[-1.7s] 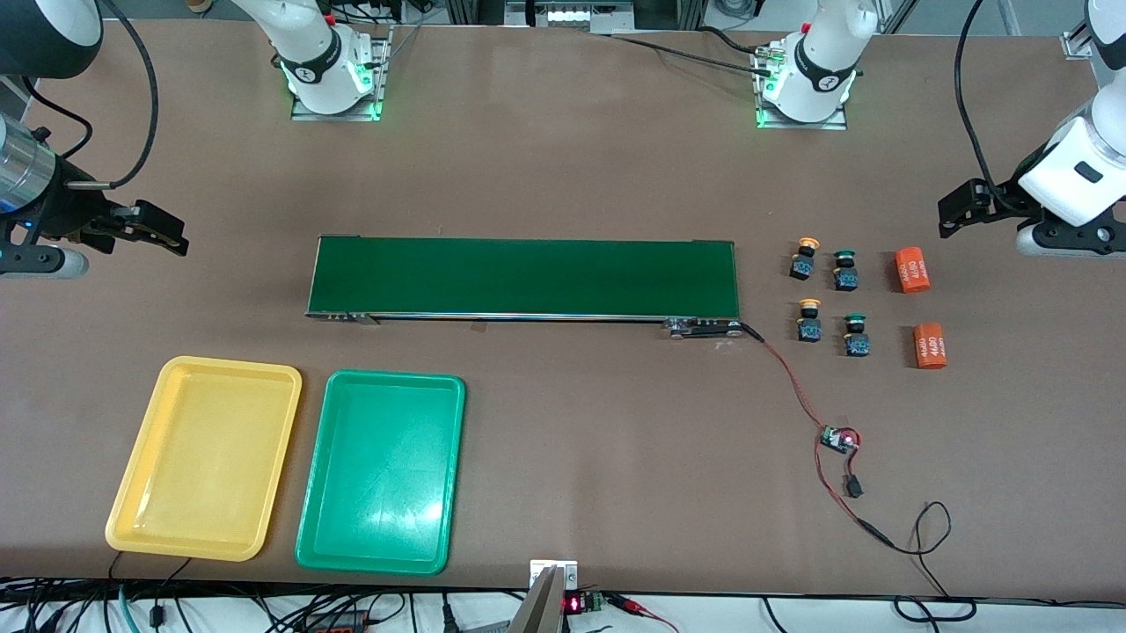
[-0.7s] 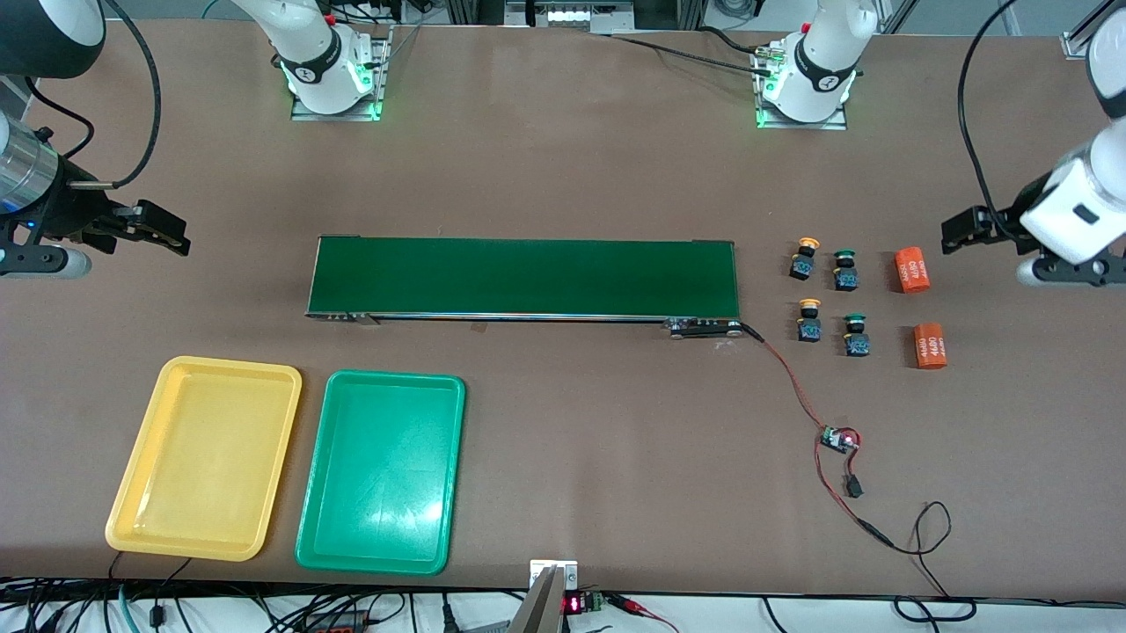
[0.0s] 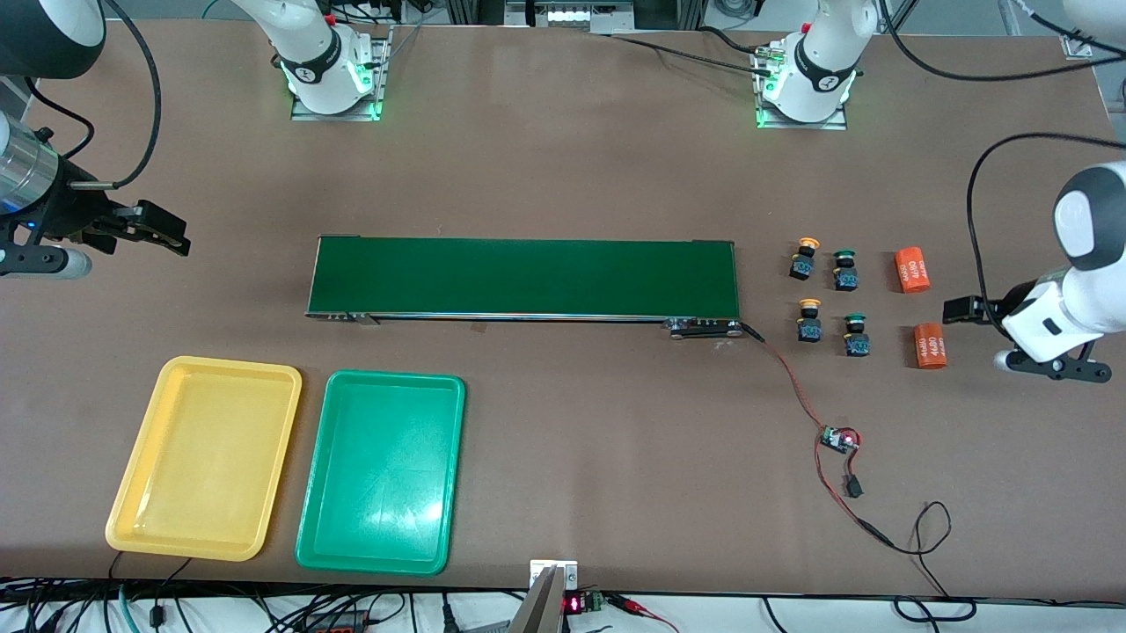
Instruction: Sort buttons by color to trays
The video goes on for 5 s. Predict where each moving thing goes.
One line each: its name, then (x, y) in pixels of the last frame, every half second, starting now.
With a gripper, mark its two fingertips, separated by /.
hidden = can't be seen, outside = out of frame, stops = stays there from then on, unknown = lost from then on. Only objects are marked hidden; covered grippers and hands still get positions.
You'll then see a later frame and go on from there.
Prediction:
orange cylinder: (929, 345) (929, 345) (928, 346) (926, 347) hidden hidden hidden hidden (689, 272) (681, 269) (671, 271)
robot's left gripper: (946, 318)/(1003, 325) (936, 338)/(988, 344) (921, 339)/(968, 345) (911, 343)/(936, 347) (888, 306)/(911, 317) (803, 265)/(818, 286) (730, 262)/(736, 287) (704, 266)/(707, 290) (713, 260)/(719, 307) (818, 282)/(846, 329) (898, 342)/(952, 377)

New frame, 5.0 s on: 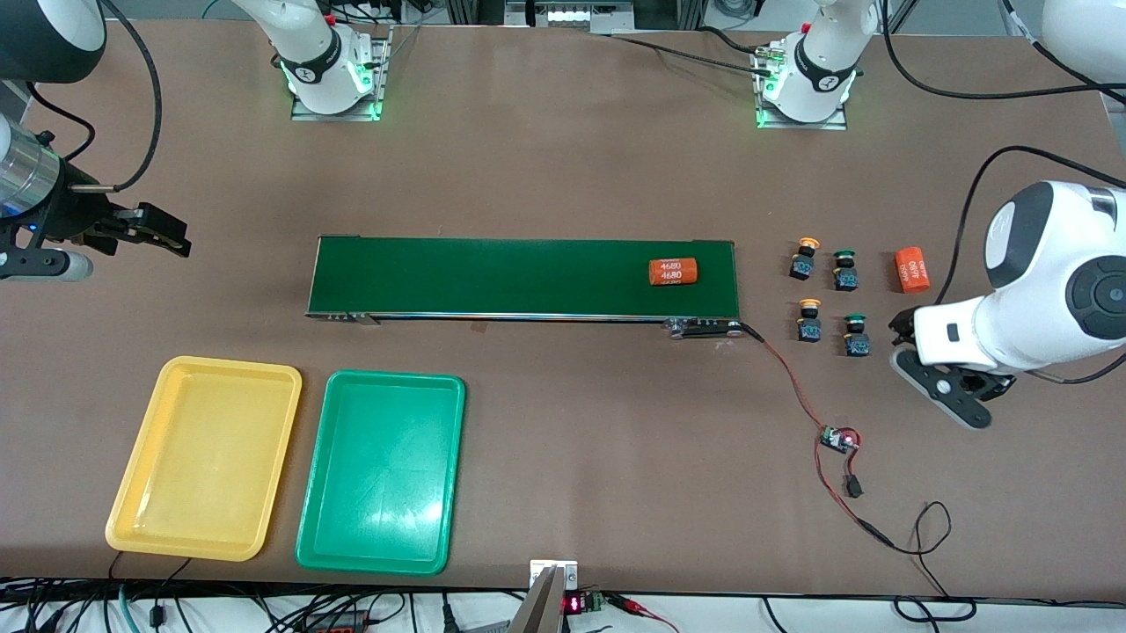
orange cylinder: (672, 271) (663, 271) (653, 271) (642, 271) (633, 271) (622, 271) (612, 271) (602, 271) (592, 271) (582, 271) (572, 271)
green push button: (857, 334) (857, 334) (857, 334) (857, 334) (835, 327) (785, 310) (734, 293) (713, 286) (698, 282) (684, 278) (674, 278)
robot's left gripper: (899, 340)/(949, 380) (880, 337)/(937, 343) (838, 341)/(884, 343) (837, 341)/(880, 342) (843, 341)/(870, 342) (841, 340)/(861, 342) (748, 303)/(770, 303) (690, 283)/(712, 282) (676, 285)/(723, 282) (747, 305)/(799, 301) (827, 316)/(879, 319)

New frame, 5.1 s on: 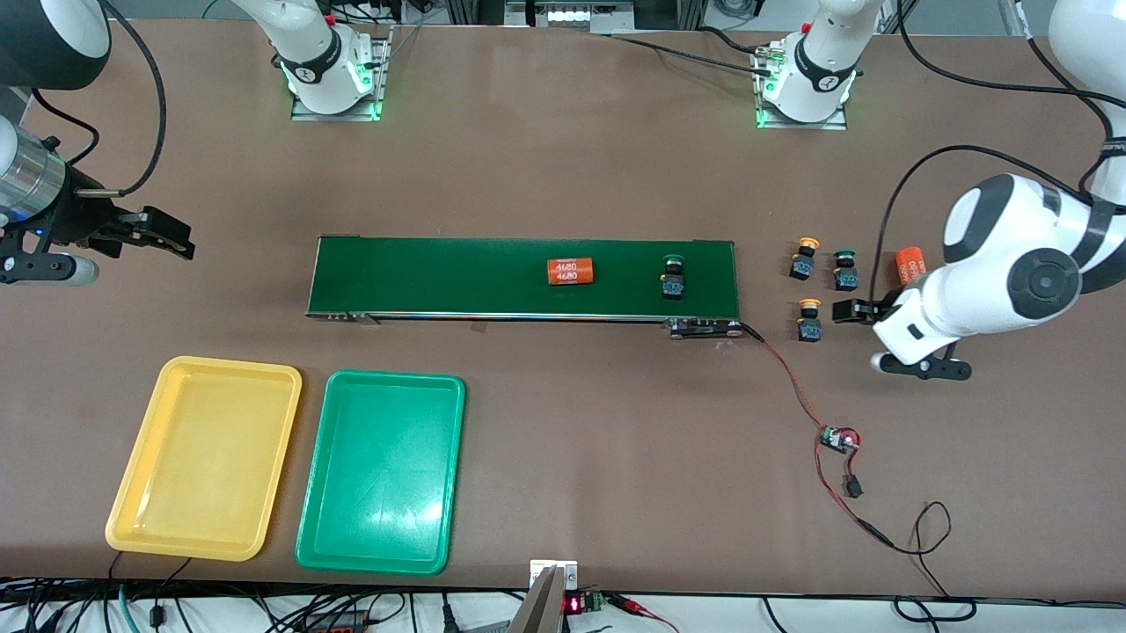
orange cylinder: (570, 271) (560, 271) (549, 271) (539, 271) (528, 271) (517, 271) (505, 270) (494, 269) (483, 269) (471, 269) (459, 269)
green push button: (672, 278) (662, 276) (651, 276) (641, 276) (631, 276) (620, 276) (608, 276) (596, 276) (585, 276) (573, 276) (561, 276)
green push button: (844, 269) (844, 269) (844, 269) (844, 269) (848, 274) (806, 279) (730, 276) (694, 277) (675, 279) (666, 280) (654, 280)
robot's left gripper: (838, 316)/(890, 321) (857, 307)/(906, 312) (843, 288)/(888, 291) (829, 272)/(869, 275) (839, 279)/(858, 280) (797, 279)/(819, 282) (699, 286)/(720, 288) (676, 285)/(696, 286) (675, 292)/(721, 291) (778, 313)/(829, 313) (805, 322)/(852, 326)
robot's right gripper: (122, 252)/(188, 254) (122, 252)/(188, 254) (123, 253)/(189, 255) (123, 255)/(189, 256) (126, 257)/(193, 257) (134, 252)/(199, 248) (136, 251)/(202, 246) (135, 250)/(201, 245) (133, 226)/(196, 221) (130, 232)/(194, 227) (122, 257)/(184, 254)

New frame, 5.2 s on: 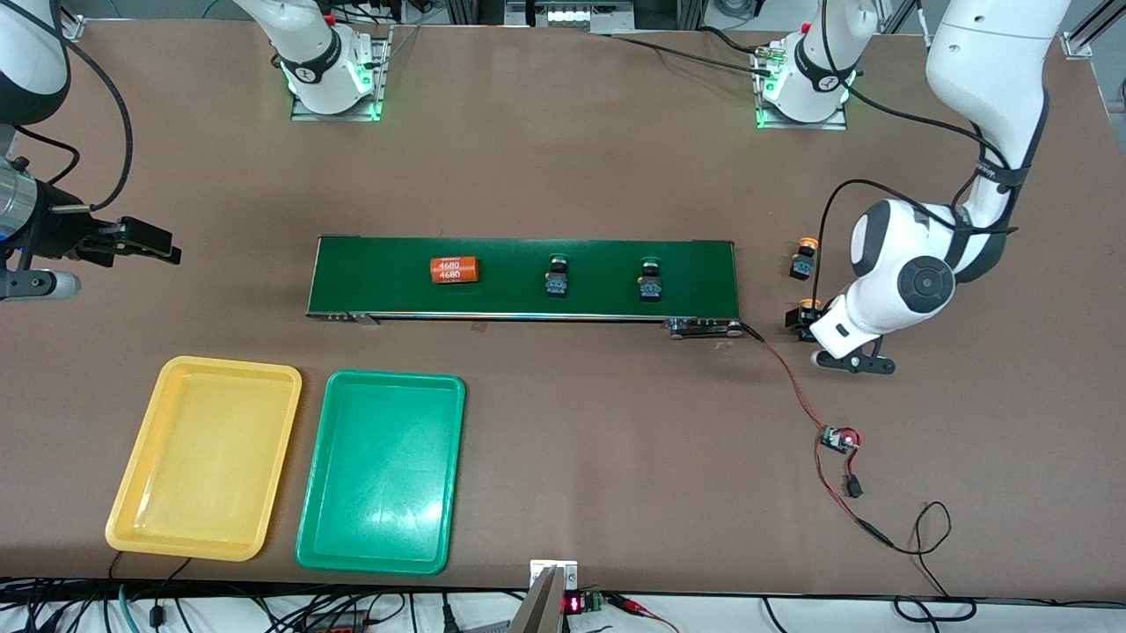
orange cylinder: (454, 269) (441, 269) (430, 269) (419, 269) (408, 269) (396, 269) (384, 269) (373, 269) (362, 269) (351, 269) (342, 267)
green push button: (556, 276) (545, 276) (532, 276) (522, 276) (510, 276) (498, 275) (486, 274) (475, 274) (465, 274) (455, 274) (447, 274)
green push button: (649, 280) (636, 280) (625, 280) (614, 280) (603, 280) (591, 279) (579, 278) (568, 278) (558, 278) (548, 278) (537, 278)
yellow push button: (809, 320) (809, 320) (816, 312) (719, 286) (691, 274) (682, 273) (674, 274) (663, 274) (653, 274) (643, 274) (632, 274)
robot's left gripper: (794, 326)/(840, 331) (793, 327)/(817, 330) (803, 321)/(824, 323) (707, 297)/(728, 297) (680, 283)/(701, 282) (676, 291)/(715, 290) (830, 304)/(880, 305) (887, 281)/(933, 277) (885, 271)/(928, 270) (893, 272)/(916, 272) (885, 282)/(910, 287)
robot's right gripper: (115, 261)/(176, 258) (138, 278)/(197, 275) (163, 287)/(222, 284) (230, 249)/(287, 246) (338, 226)/(391, 227) (390, 239)/(439, 240) (409, 253)/(457, 256) (421, 265)/(469, 268) (426, 270)/(474, 272) (427, 282)/(473, 284) (434, 289)/(462, 290)

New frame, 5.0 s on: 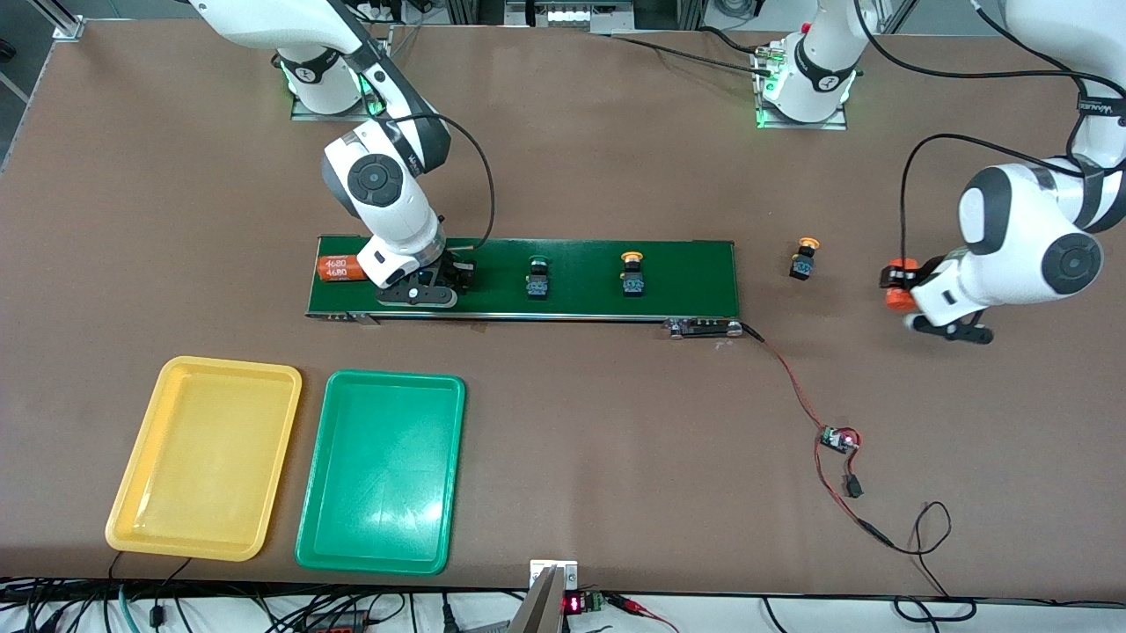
orange cylinder: (341, 267) (331, 267) hidden (304, 267) (290, 288) hidden hidden (278, 313) stops
green push button: (447, 274) (421, 298) (375, 379) (381, 437) (389, 452) stops
green push button: (537, 278) (527, 278) (516, 278) (506, 278) (496, 278) (486, 278) (477, 278) (468, 278) (470, 276) (468, 270) (432, 297)
yellow push button: (632, 274) (622, 273) (611, 273) (601, 273) (591, 273) (580, 273) (570, 273) (560, 273) (550, 273) (539, 273) (529, 273)
orange cylinder: (901, 283) (815, 290) (741, 289) (703, 283) (683, 285) (674, 278) (663, 277) (653, 276) (644, 276) (634, 276) (623, 276)
robot's left gripper: (882, 283)/(907, 288) (802, 287)/(825, 302) (733, 275)/(744, 299) (704, 267)/(707, 292) (689, 266)/(691, 303) (731, 252)/(749, 299) (791, 249)/(836, 280) (801, 247)/(848, 264) (784, 258)/(827, 273) (775, 255)/(815, 270) (794, 262)/(812, 268)
robot's right gripper: (434, 289)/(461, 290) (411, 315)/(432, 317) (344, 397)/(368, 398) (369, 456)/(390, 456) (364, 466)/(399, 466) (363, 440)/(413, 439) (379, 354)/(431, 355) (427, 296)/(475, 296) (429, 291)/(477, 291) (431, 279)/(475, 279) (420, 286)/(442, 287)

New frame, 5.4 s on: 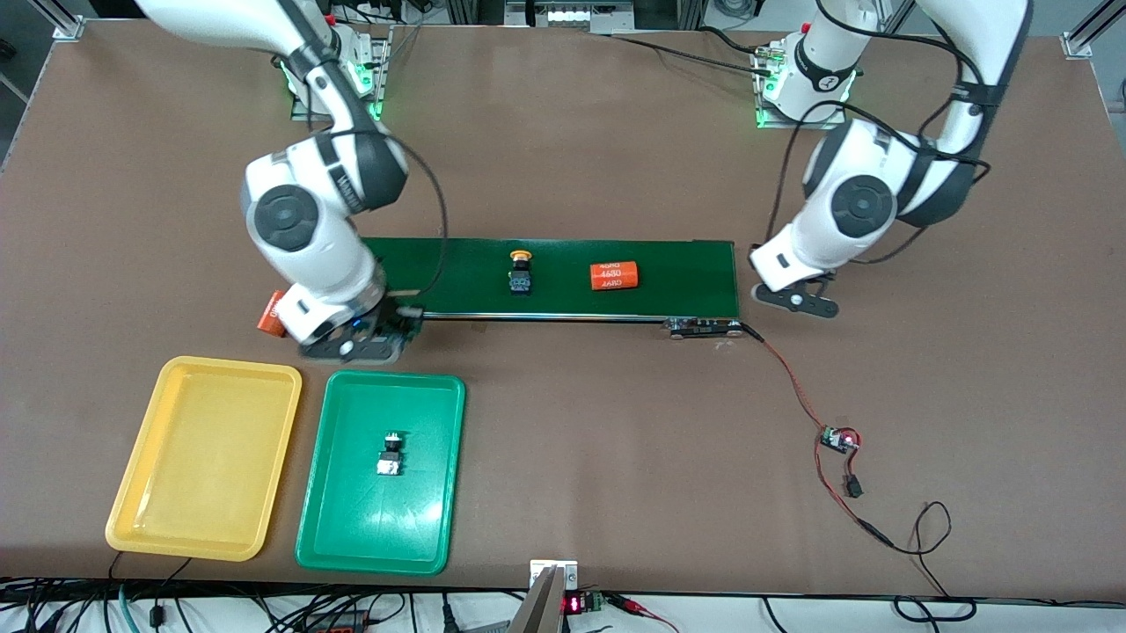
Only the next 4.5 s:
green push button: (398, 324) (393, 404) (401, 445) (417, 461) (429, 473) stops
yellow push button: (521, 273) (509, 271) (498, 271) (488, 271) (478, 271) (468, 271) (459, 271) (449, 271) (439, 271) (432, 269)
orange cylinder: (614, 276) (604, 275) (593, 274) (583, 274) (572, 274) (561, 274) (551, 274) (540, 274) (529, 274) (518, 274)
yellow push button: hidden hidden hidden hidden (674, 274) (663, 274) (653, 274) (642, 274) (633, 274) (622, 274)
robot's left gripper: (769, 272)/(789, 278) (702, 273)/(723, 275) (684, 280)/(714, 283) (738, 263)/(795, 263) (848, 234)/(913, 242) (919, 223)/(993, 231) (924, 227)/(997, 235) (945, 233)/(1016, 237) (938, 221)/(1009, 226) (929, 214)/(1000, 219)
robot's right gripper: (386, 334)/(409, 334) (367, 432)/(391, 432) (389, 462)/(411, 462) (385, 463)/(417, 463) (379, 455)/(427, 454) (354, 374)/(406, 374) (386, 303)/(436, 300) (400, 282)/(447, 279) (398, 272)/(443, 270) (397, 273)/(440, 271)

